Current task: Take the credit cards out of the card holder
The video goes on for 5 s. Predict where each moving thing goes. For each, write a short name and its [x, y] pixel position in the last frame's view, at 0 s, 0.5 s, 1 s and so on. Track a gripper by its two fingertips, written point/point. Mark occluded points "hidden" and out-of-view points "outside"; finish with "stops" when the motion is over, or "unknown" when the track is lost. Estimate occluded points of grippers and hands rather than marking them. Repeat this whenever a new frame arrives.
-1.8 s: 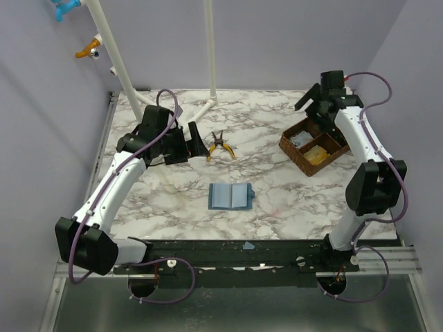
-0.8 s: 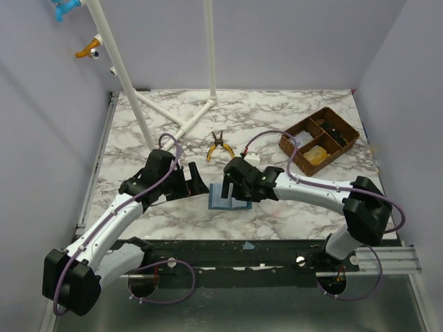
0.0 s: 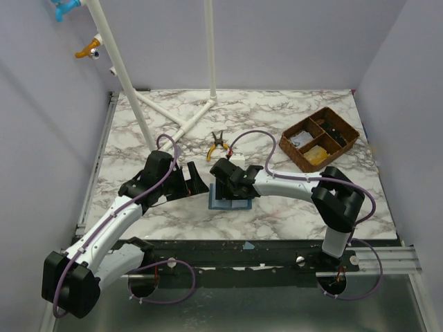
robot's left gripper: [188, 194]/[208, 189] [189, 194]/[208, 189] [189, 197]/[208, 192] [195, 198]/[207, 195] [207, 197]/[212, 196] [215, 195]/[217, 195] [223, 194]/[224, 194] [237, 193]/[238, 193] [242, 198]/[243, 198] [229, 182]/[232, 181] [203, 184]/[207, 183]
robot's right gripper: [219, 196]/[235, 196] [219, 197]/[231, 196] [226, 197]/[228, 197] [233, 198]/[233, 198] [232, 198]/[232, 198] [232, 198]/[232, 198] [232, 192]/[237, 193] [244, 182]/[251, 183] [247, 182]/[255, 184] [240, 188]/[247, 189] [220, 195]/[233, 195]

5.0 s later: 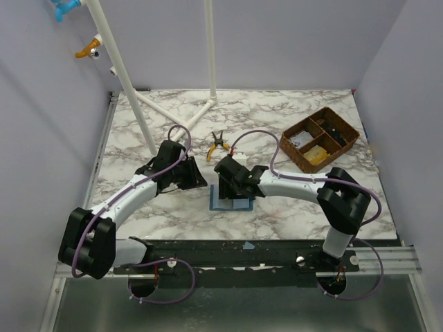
robot's left gripper: [202, 185]/[207, 183] [200, 190]/[204, 188] [200, 190]/[204, 189] [209, 196]/[211, 196] [216, 195]/[216, 195] [219, 198]/[220, 198] [231, 193]/[231, 193] [239, 202]/[239, 202] [227, 188]/[227, 188] [209, 190]/[209, 190] [208, 190]/[208, 190]
robot's right gripper: [220, 196]/[234, 195] [222, 198]/[231, 197] [229, 198]/[229, 198] [228, 198]/[228, 198] [228, 198]/[228, 198] [229, 198]/[230, 198] [238, 182]/[247, 184] [250, 186]/[259, 188] [236, 191]/[245, 193] [221, 196]/[232, 197] [222, 199]/[233, 199]

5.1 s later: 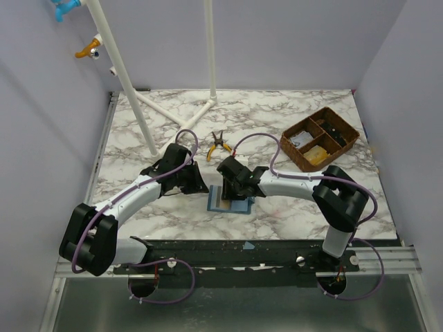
blue card holder: [230, 199] [227, 198] [226, 198] [226, 198] [226, 198] [226, 198] [226, 198] [228, 199] [234, 200] [244, 205] [241, 205]
robot's left gripper: [208, 190]/[208, 190] [207, 194]/[207, 194] [209, 199]/[209, 199] [212, 198]/[212, 198] [209, 198]/[210, 198] [210, 195]/[211, 195] [214, 198]/[214, 198] [222, 195]/[223, 195] [231, 195]/[232, 195] [241, 198]/[241, 198] [236, 198]/[236, 198]
robot's right gripper: [223, 198]/[230, 198] [227, 196]/[227, 196] [226, 196]/[226, 196] [226, 196]/[226, 196] [226, 196]/[226, 196] [226, 197]/[226, 197] [226, 196]/[226, 196] [228, 197]/[228, 197] [237, 186]/[242, 187] [244, 193]/[251, 194] [250, 198]/[253, 198]

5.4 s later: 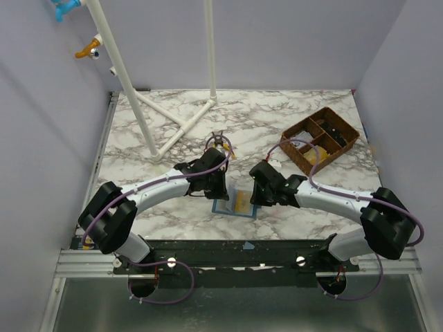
gold credit card: [243, 202] [241, 202] [240, 202] [238, 201] [237, 201] [238, 201] [238, 201] [235, 201] [231, 200] [226, 198] [224, 192]
robot's left gripper: [228, 198]/[228, 198] [223, 198]/[223, 198] [215, 191]/[220, 190] [229, 198]/[234, 198] [230, 199]/[235, 199] [231, 201]/[236, 200] [232, 201]/[232, 201] [230, 200]/[230, 200] [224, 198]/[224, 198] [221, 195]/[221, 195] [219, 191]/[219, 191]
robot's right gripper: [251, 201]/[256, 201] [247, 197]/[251, 198] [248, 201]/[249, 202] [247, 201]/[248, 201] [246, 200]/[246, 200] [246, 200]/[246, 200] [246, 200]/[246, 200] [246, 200]/[246, 200] [246, 200]/[246, 200] [246, 199]/[247, 199] [230, 184]/[248, 187]

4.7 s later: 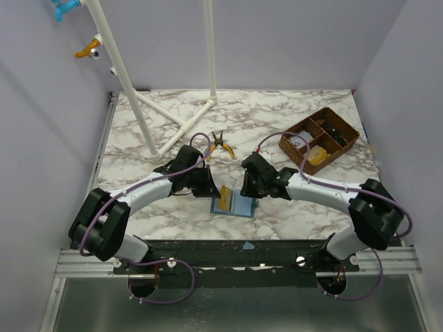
gold credit card: [225, 198] [224, 189] [228, 180] [231, 177] [234, 177] [241, 173] [249, 160] [254, 148] hidden [312, 148] [315, 155]
robot's left gripper: [220, 195]/[220, 195] [218, 187]/[218, 187] [221, 176]/[221, 176] [223, 175]/[223, 175] [217, 181]/[224, 176] [205, 179]/[220, 174] [196, 167]/[215, 164] [192, 154]/[214, 151] [194, 145]/[215, 140] [195, 138]/[216, 132] [196, 141]/[216, 135]
robot's right gripper: [241, 193]/[247, 194] [231, 182]/[248, 186] [230, 171]/[237, 177] [231, 174]/[231, 174] [233, 176]/[233, 176] [241, 171]/[241, 171] [251, 165]/[251, 165] [274, 132]/[274, 132] [308, 129]/[308, 129] [320, 143]/[320, 143] [316, 143]/[329, 155]

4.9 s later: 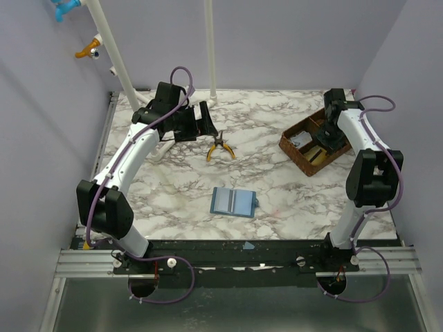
robot's left gripper: [196, 139]/[216, 133] [194, 151]/[215, 146] [188, 172]/[208, 168] [187, 192]/[205, 187] [186, 194]/[205, 191] [187, 193]/[205, 190] [187, 194]/[206, 190] [190, 194]/[208, 191] [203, 201]/[217, 199] [213, 200]/[218, 199] [224, 198]/[226, 197]
robot's right gripper: [317, 146]/[327, 155] [313, 135]/[330, 149] [263, 150]/[284, 160] [225, 197]/[245, 200] [217, 198]/[234, 199] [216, 201]/[233, 202] [219, 202]/[233, 203] [224, 201]/[234, 202] [230, 199]/[238, 200] [236, 201]/[242, 202] [242, 202]/[249, 204]

